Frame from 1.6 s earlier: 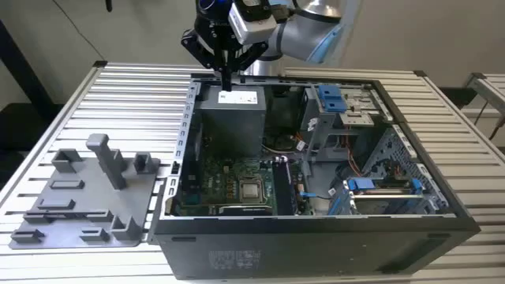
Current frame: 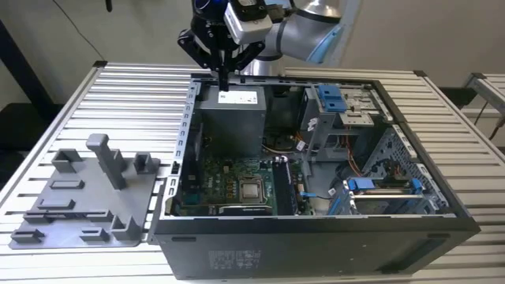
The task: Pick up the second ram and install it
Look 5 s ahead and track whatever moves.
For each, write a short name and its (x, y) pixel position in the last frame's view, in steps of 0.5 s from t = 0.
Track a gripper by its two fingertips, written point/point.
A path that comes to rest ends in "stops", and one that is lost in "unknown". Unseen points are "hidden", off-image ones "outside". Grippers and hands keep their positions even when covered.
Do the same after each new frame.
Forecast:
gripper: (225, 88)/(225, 88) (223, 88)/(222, 88) (221, 88)/(220, 88) (219, 88)/(219, 88) (217, 88)/(216, 88) (213, 89)/(212, 89) (206, 89)/(205, 89) (197, 90)/(197, 90) (190, 90)/(190, 90) (182, 90)/(182, 90) (174, 91)/(174, 91)

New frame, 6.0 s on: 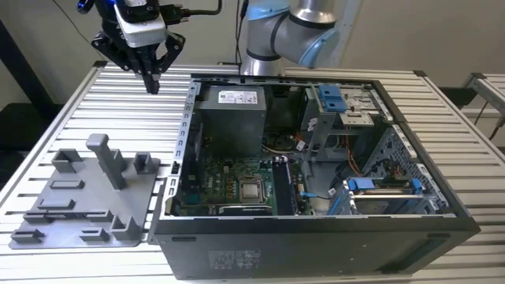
gripper: (155, 92)/(155, 92) (145, 92)/(145, 92) (135, 93)/(134, 93) (124, 94)/(124, 94) (114, 95)/(113, 95) (104, 96)/(103, 96) (94, 97)/(94, 97) (84, 98)/(84, 98) (75, 99)/(74, 99) (66, 100)/(65, 100) (57, 101)/(57, 101)

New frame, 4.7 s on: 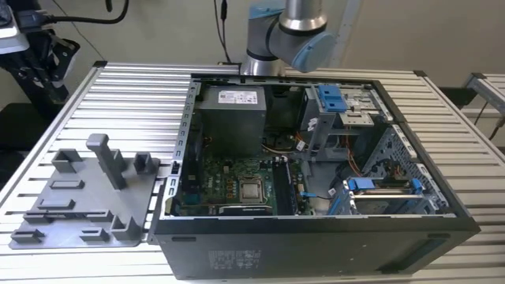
gripper: (62, 101)/(62, 101) (56, 101)/(55, 101) (56, 101)/(55, 101) (54, 105)/(53, 105) (50, 111)/(50, 111) (47, 117)/(47, 117) (43, 125)/(43, 125) (39, 131)/(38, 131) (35, 136)/(35, 136) (32, 140)/(32, 140) (30, 144)/(30, 144)

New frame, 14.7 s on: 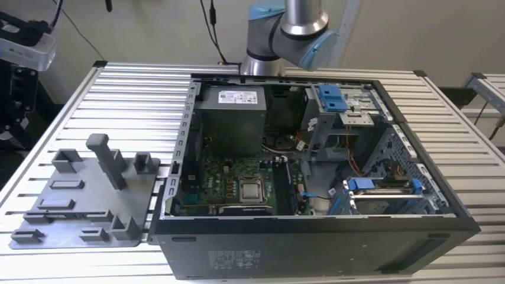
gripper: (26, 148)/(26, 148) (26, 148)/(26, 148) (26, 148)/(26, 149) (26, 148)/(26, 149) (26, 148)/(26, 149) (29, 145)/(22, 152) (32, 143)/(19, 154) (32, 143)/(19, 154) (33, 145)/(21, 156) (34, 147)/(24, 159) (37, 150)/(27, 162)

